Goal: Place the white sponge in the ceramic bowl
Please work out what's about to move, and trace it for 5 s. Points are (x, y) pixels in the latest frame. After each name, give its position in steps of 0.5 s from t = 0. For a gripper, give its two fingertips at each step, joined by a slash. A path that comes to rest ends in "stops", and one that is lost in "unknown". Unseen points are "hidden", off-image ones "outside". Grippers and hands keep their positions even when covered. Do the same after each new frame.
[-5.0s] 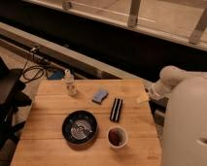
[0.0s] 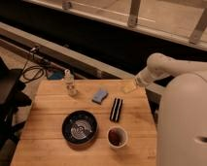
robot's right gripper: (125, 92)/(140, 85) (108, 95)/(121, 85) (102, 95)/(116, 84) (98, 95)/(111, 84) (94, 96)/(107, 86) (92, 98)/(105, 87) (91, 99)/(102, 87) (90, 97)/(101, 85) (90, 97)/(100, 86) (90, 97)/(100, 86) (94, 97)/(105, 87)

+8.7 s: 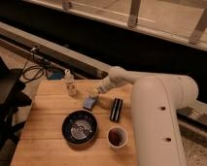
blue-gray sponge: (90, 102) (89, 102) (91, 102) (91, 102) (91, 102) (91, 102) (91, 102) (89, 104) (89, 104) (88, 104) (86, 98)
robot's right gripper: (88, 98)/(95, 91) (87, 99)/(93, 92) (89, 96)/(90, 95) (87, 96)/(91, 92) (86, 98)/(93, 89) (87, 98)/(94, 89) (88, 101)/(95, 93) (90, 102)/(94, 97) (92, 101)/(93, 100) (92, 100)/(92, 99) (86, 87)/(87, 87)

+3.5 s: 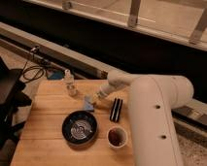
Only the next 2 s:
blue-gray sponge: (89, 104) (89, 104) (88, 104) (86, 98) (85, 94)
robot's right gripper: (90, 102)/(94, 97) (92, 101)/(93, 100) (92, 100)/(92, 99) (86, 87)/(87, 87) (87, 84)/(87, 83)

